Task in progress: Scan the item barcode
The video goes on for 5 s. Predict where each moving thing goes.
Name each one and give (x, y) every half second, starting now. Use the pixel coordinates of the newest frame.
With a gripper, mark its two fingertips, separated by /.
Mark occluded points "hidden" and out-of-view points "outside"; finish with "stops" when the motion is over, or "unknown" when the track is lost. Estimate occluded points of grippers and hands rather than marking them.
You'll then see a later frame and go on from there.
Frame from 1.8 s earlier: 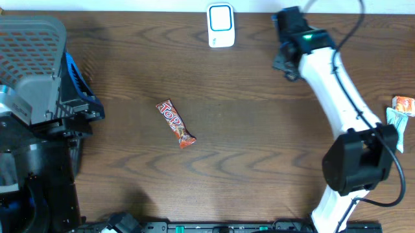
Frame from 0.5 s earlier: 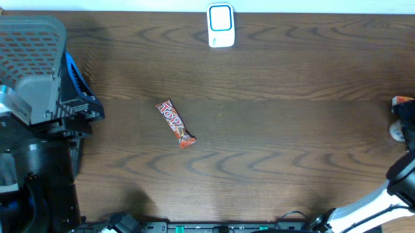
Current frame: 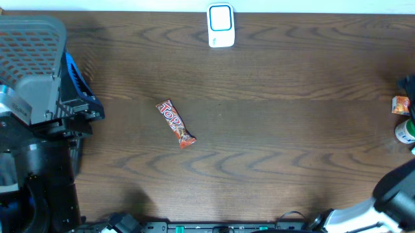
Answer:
red candy bar: (176, 124) (176, 124) (176, 124) (177, 123) (193, 128) (238, 129) (232, 159) (238, 142) (240, 131) (238, 129) (236, 129)
robot's right gripper: (400, 78)/(413, 109) (244, 75)/(274, 86) (167, 119)/(194, 109) (168, 127)/(181, 120) (197, 130)/(197, 130) (238, 142)/(238, 142) (231, 158)/(231, 158) (232, 142)/(232, 142) (238, 132)/(238, 132) (241, 123)/(249, 124) (225, 120)/(254, 112)

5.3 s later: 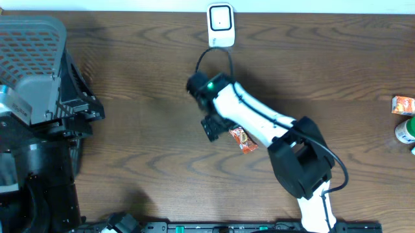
red candy bar: (236, 129) (236, 129) (242, 131) (221, 132) (205, 134) (201, 136) (193, 144) (200, 127) (213, 104) (213, 57) (214, 11)
robot's right gripper: (219, 136)/(244, 123) (228, 133)/(243, 124) (244, 131)/(244, 131) (207, 144)/(207, 144) (202, 134)/(202, 134) (200, 134)/(200, 134) (188, 147)/(188, 147) (193, 141)/(193, 141) (209, 102)/(209, 102) (211, 62)/(211, 62) (225, 22)/(225, 22)

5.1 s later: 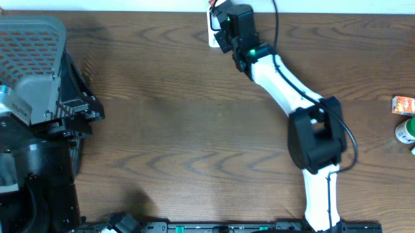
red candy bar: (214, 2) hidden hidden hidden (261, 71) (315, 82) (358, 91) hidden (381, 128) stops
robot's right gripper: (225, 23)/(225, 23) (226, 21)/(226, 21) (231, 30)/(231, 30) (233, 31)/(233, 31) (262, 67)/(262, 67) (315, 70)/(315, 70) (367, 97)/(367, 97) (384, 108)/outside (375, 64)/(413, 82) (397, 72)/outside outside

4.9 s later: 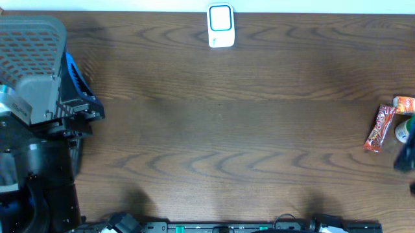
robot's left gripper: outside/(68, 54) outside/(68, 54) outside/(68, 54) outside/(68, 54) outside/(68, 54) outside/(68, 54) outside/(68, 54) outside/(68, 54) outside/(68, 54) outside/(68, 54) (14, 83)/(81, 74)
robot's right gripper: outside outside outside outside (367, 140)/(408, 150) (339, 124)/(374, 134) (324, 123)/(356, 132) (309, 128)/(342, 135) stops

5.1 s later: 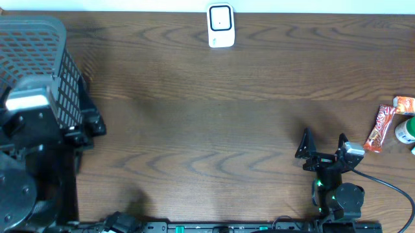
robot's left gripper: (15, 87)/(81, 80) (23, 135)/(81, 126) (62, 143)/(107, 134) (80, 138)/(119, 128) (84, 140)/(121, 131) (82, 140)/(119, 131) (88, 139)/(124, 130) (93, 137)/(129, 130) (99, 135)/(134, 131) stops

